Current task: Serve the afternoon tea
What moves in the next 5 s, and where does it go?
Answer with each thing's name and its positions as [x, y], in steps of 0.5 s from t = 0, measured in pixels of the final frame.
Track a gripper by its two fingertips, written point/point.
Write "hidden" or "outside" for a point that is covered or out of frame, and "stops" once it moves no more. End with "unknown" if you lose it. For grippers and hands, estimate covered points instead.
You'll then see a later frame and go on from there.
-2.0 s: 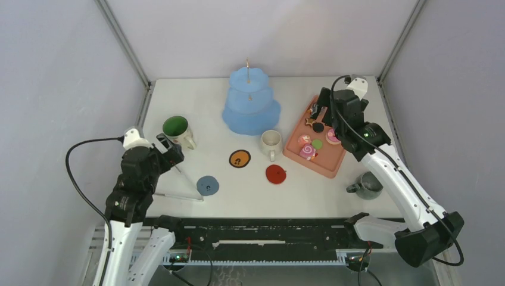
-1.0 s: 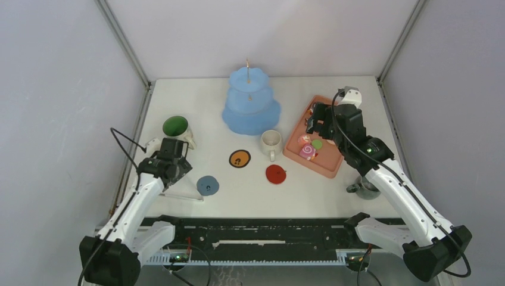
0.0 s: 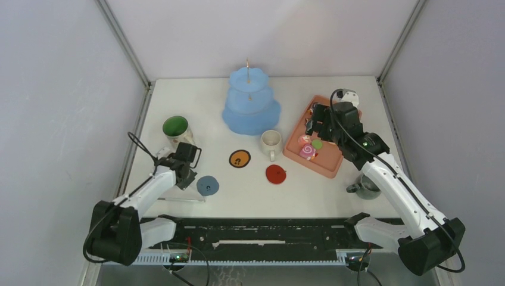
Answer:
metal tongs: [184, 188] [212, 182] [236, 176] [241, 173] [241, 173] [241, 173] [241, 173] [240, 173] [238, 170] [239, 167] [245, 163]
robot's left gripper: [187, 182]/[187, 182] [212, 168]/[212, 168] [244, 170]/[244, 170] [239, 169]/[255, 162] [187, 147]/[207, 133] [177, 168]/[197, 155] [183, 164]/[203, 153] stops
robot's right gripper: [308, 125]/[331, 130] [307, 127]/[329, 131] [311, 135]/[334, 139] [310, 138]/[333, 141] [260, 161]/[281, 153] [245, 182]/[264, 172] [239, 183]/[257, 172] [238, 185]/[254, 172] [236, 182]/[250, 170] [246, 176]/[247, 175] [251, 175]/[252, 174]

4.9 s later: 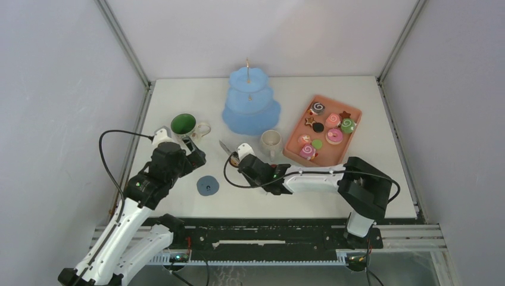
metal tongs: [241, 166] [279, 142] [309, 135] [325, 152] [327, 160] [318, 160] [317, 163] [314, 171] [302, 180] [274, 189] [244, 180]
pink swirl roll cake: [308, 152] [308, 152] [308, 152] [308, 152] [308, 152] [308, 152] [313, 149] [322, 149] stops
robot's left gripper: [183, 164]/[203, 153] [179, 152]/[200, 142] [185, 148]/[207, 141] [189, 149]/[211, 142] [192, 149]/[214, 143] [193, 149]/[215, 143] [193, 148]/[215, 143] [197, 147]/[218, 141] [200, 148]/[221, 142] [193, 147]/[214, 141] [182, 151]/[204, 142]
robot's right gripper: [249, 175]/[250, 174] [268, 148]/[269, 147] [325, 139]/[327, 139] [325, 159]/[329, 159] [327, 167]/[333, 167] [317, 167]/[323, 167] [317, 170]/[322, 170] [330, 170]/[336, 171] [328, 178]/[334, 178] [279, 197]/[282, 193] [247, 186]/[250, 182]

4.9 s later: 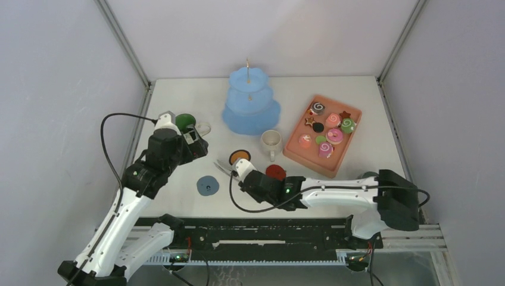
metal tongs: [245, 181] [241, 179] [236, 177] [236, 177] [236, 177] [236, 177] [238, 169] [283, 151] [318, 168] stops
robot's right gripper: [251, 188]/[255, 184] [240, 187]/[244, 183] [233, 186]/[246, 173] [231, 184]/[245, 170] [236, 189]/[250, 175] [232, 189]/[244, 176] [239, 181]/[239, 181] [287, 147]/[287, 147] [321, 174]/[324, 175] [318, 175]/[325, 178] [315, 174]/[323, 178]

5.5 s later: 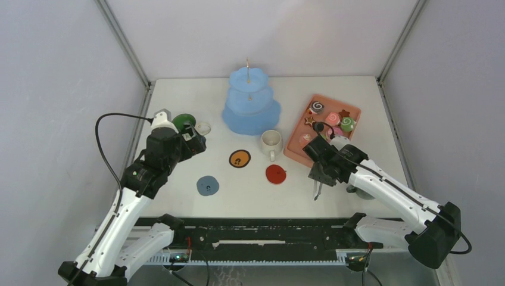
metal tongs: [322, 168] [319, 165] [322, 163] [328, 165] [333, 167] [331, 164] [328, 161] [330, 164] [307, 134] [287, 105] [274, 93]
pink swirl roll cake: hidden hidden hidden [329, 142] [329, 143] [329, 142] hidden [322, 139] [293, 104] [272, 75] [261, 67]
robot's right gripper: [315, 177]/[323, 180] [312, 172]/[322, 176] [320, 170]/[326, 173] [325, 171]/[330, 172] [326, 174]/[335, 177] [323, 171]/[334, 173] [329, 169]/[329, 169] [330, 171]/[332, 171] [307, 136]/[309, 136] [286, 100]/[289, 100] [274, 95]/[277, 95]

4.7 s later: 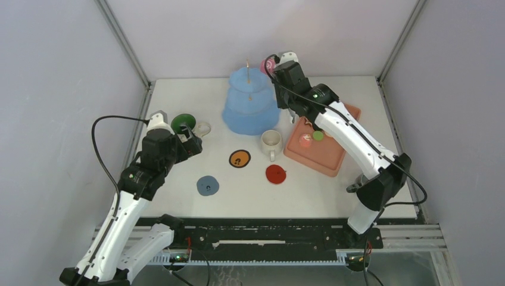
metal tongs: [281, 95] [269, 92] [268, 93] [269, 93] [293, 105] [324, 149] [318, 160] [313, 159] [309, 152] [297, 135] [273, 115]
pink swirl roll cake: [268, 66] [255, 67] [254, 72] stops
peach-coloured cupcake: [305, 141] [305, 141] [305, 141] [305, 141] [305, 141] [305, 141] [305, 141] [305, 140] [299, 132] [278, 110] [250, 87]
robot's right gripper: [282, 97]/[285, 97] [270, 94]/[273, 93] [268, 97]/[273, 95] [266, 96]/[274, 93] [288, 103]/[297, 101] [328, 151]/[336, 151] [314, 167]/[324, 167] [309, 161]/[320, 161] [314, 160]/[320, 160] [299, 136]/[304, 135] [272, 120]/[277, 118]

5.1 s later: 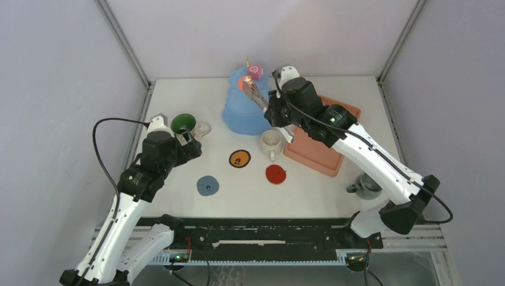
metal tongs: [268, 111] [252, 100] [253, 100] [254, 101] [254, 103] [266, 108] [306, 134] [330, 159] [325, 159] [322, 154] [319, 150]
peach-coloured cupcake: [245, 83] [234, 77] [239, 78] stops
robot's right gripper: [267, 115]/[273, 113] [249, 102]/[254, 100] [255, 101]/[260, 100] [253, 103]/[262, 101] [251, 107]/[261, 104] [255, 107]/[266, 104] [310, 135]/[315, 135] [325, 163]/[332, 164] [317, 163]/[327, 164] [319, 159]/[330, 160] [315, 154]/[326, 155]

